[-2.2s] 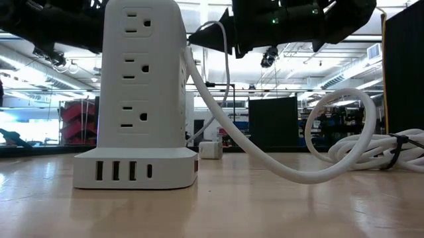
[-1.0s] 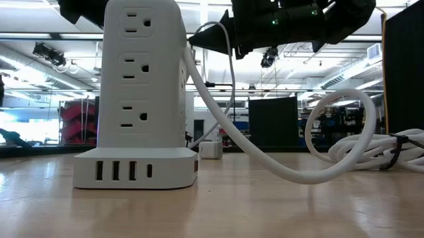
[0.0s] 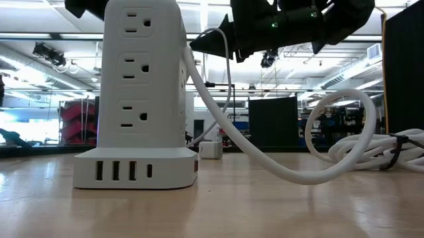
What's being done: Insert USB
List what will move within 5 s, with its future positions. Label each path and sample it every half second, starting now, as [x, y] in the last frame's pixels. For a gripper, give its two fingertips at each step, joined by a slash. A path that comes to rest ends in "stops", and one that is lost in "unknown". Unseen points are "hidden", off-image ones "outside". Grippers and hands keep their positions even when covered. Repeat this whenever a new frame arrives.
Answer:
robot's left gripper: [192, 64]/[192, 59] [195, 62]/[196, 57] [193, 64]/[193, 63] [192, 64]/[193, 62] [188, 62]/[189, 59] [188, 63]/[188, 60] [188, 62]/[188, 62] [179, 32]/[179, 32] [145, 53]/[145, 53] [163, 5]/[163, 5] [161, 3]/[161, 3]
robot's right gripper: [190, 47]/[190, 47] [190, 48]/[190, 48] [190, 48]/[190, 48] [190, 49]/[190, 49] [190, 51]/[190, 51] [190, 50]/[190, 50] [190, 51]/[190, 51] [203, 51]/[206, 52] [198, 16]/[202, 21] [180, 8]/[182, 12] [192, 58]/[194, 58]

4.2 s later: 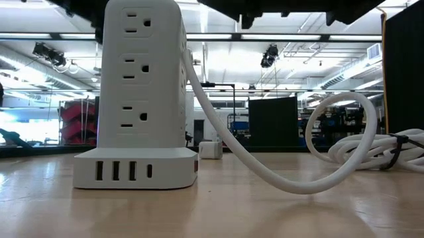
white USB wall charger: [211, 150] [211, 150] [211, 150] [211, 150] [211, 150] [211, 150] [211, 150] [211, 150] [209, 139] [203, 66] [204, 40]
thin white USB cable: hidden hidden hidden [253, 75] [241, 103] [232, 126] [232, 128] [232, 129] [233, 121] [240, 108] [249, 106]
robot's left gripper: [151, 36]/[151, 36] outside [154, 8]/[154, 8] [158, 20]/[158, 20] [155, 25]/[155, 25] [161, 41]/[161, 41] [163, 50]/[163, 50] [164, 52]/[164, 52] [164, 41]/[164, 41] outside outside
robot's right gripper: outside [166, 24]/[168, 26] [209, 43]/[210, 42] [219, 45]/[220, 45] [222, 70]/[223, 71] [194, 104]/[195, 105] [206, 132]/[210, 132] [209, 160]/[213, 157] [212, 153]/[214, 152] [188, 66]/[189, 69] [198, 41]/[197, 45]

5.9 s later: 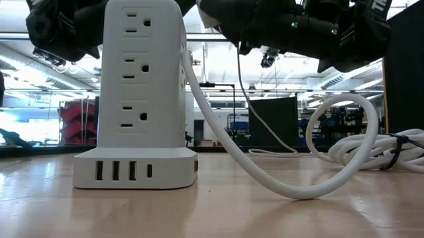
white USB wall charger: [209, 13] [209, 13] [209, 13] [210, 13] [210, 14] [209, 15] [208, 17] [207, 20] [206, 24] stops
thin white USB cable: [254, 107] [254, 107] [254, 107] [255, 107] [256, 107] [255, 107] [252, 108] [244, 110] [237, 111] [231, 113] [231, 114]
robot's left gripper: outside outside outside outside outside outside [202, 4]/[202, 4] [202, 11]/[202, 11] outside [197, 9]/[197, 2] [200, 40]/[200, 33]
robot's right gripper: [200, 8]/[200, 15] [200, 7]/[201, 14] [201, 5]/[201, 12] [201, 6]/[201, 13] [201, 6]/[201, 13] [200, 10]/[200, 17] [199, 13]/[200, 20] [198, 18]/[199, 25] [197, 22]/[198, 28] stops

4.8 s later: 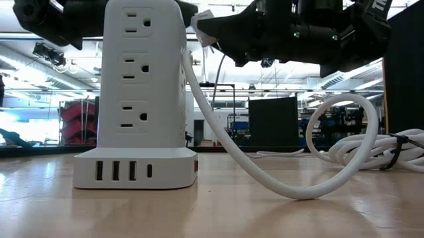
white USB wall charger: [205, 28] [206, 24] [206, 23] [206, 25] [215, 65] [227, 114] [242, 148] [241, 150] stops
thin white USB cable: [231, 114] [231, 114] [231, 114] [229, 115] [224, 118] [217, 122] [215, 121] [215, 123] [215, 122] [215, 119] [215, 118]
robot's left gripper: [199, 19]/[198, 11] [200, 49]/[199, 41] [217, 58]/[218, 53] [225, 66]/[225, 64] [203, 46]/[203, 46] [174, 30]/[174, 30] [174, 33]/[174, 33] [172, 38]/[172, 38] [172, 31]/[172, 31] [182, 28]/[182, 28] [184, 25]/[184, 25]
robot's right gripper: [197, 27]/[196, 33] [199, 23]/[196, 29] [199, 21]/[196, 27] [198, 24]/[196, 31] [197, 42]/[195, 47] [212, 118]/[213, 119] [237, 155]/[238, 154] [220, 119]/[222, 124] [205, 57]/[202, 71] [210, 38]/[204, 53] [217, 41]/[209, 59]

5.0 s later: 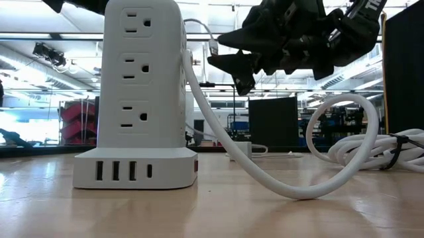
thin white USB cable: [215, 118] [215, 118] [216, 123] [217, 128] [217, 124] stops
robot's left gripper: [184, 25]/[184, 25] [183, 26]/[183, 26] [182, 21]/[182, 20] [169, 1]/outside [190, 45]/[191, 36] [198, 48]/[199, 39] [199, 46]/[200, 36] [199, 51]/[201, 41] [203, 50]/[205, 39] [209, 59]/[212, 49] [210, 55]/[211, 47]
robot's right gripper: [217, 41]/[209, 59] [211, 43]/[209, 47] [204, 60]/[204, 60] [203, 65]/[203, 65] [201, 53]/[201, 53] [201, 53]/[201, 53] [201, 53]/[201, 53] [201, 54]/[201, 54] stops

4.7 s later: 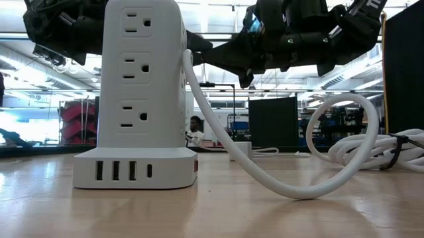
white USB wall charger: [240, 151] [240, 151] [240, 151] [240, 151] [240, 151] [240, 151] [237, 149] [219, 132] [192, 91] [234, 30] [229, 30]
thin white USB cable: [218, 124] [218, 124] [218, 124] [218, 123] [218, 123] [218, 124] [218, 125] [217, 120] [213, 112] stops
robot's left gripper: [209, 58]/[212, 48] [210, 53]/[211, 50] [211, 51]/[211, 50] [210, 49]/[210, 49] [209, 48]/[209, 48] [209, 53]/[209, 53] [208, 57]/[208, 57] [209, 38]/[209, 38] outside outside outside
robot's right gripper: [201, 57]/[201, 57] [201, 58]/[201, 58] [202, 58]/[202, 58] [204, 62]/[203, 67] [228, 101]/[230, 106] [232, 143]/[235, 143] [237, 161]/[238, 160] [208, 138]/[209, 138] [188, 93]/[190, 96] [228, 30]/[225, 36] [220, 26]/[218, 33]

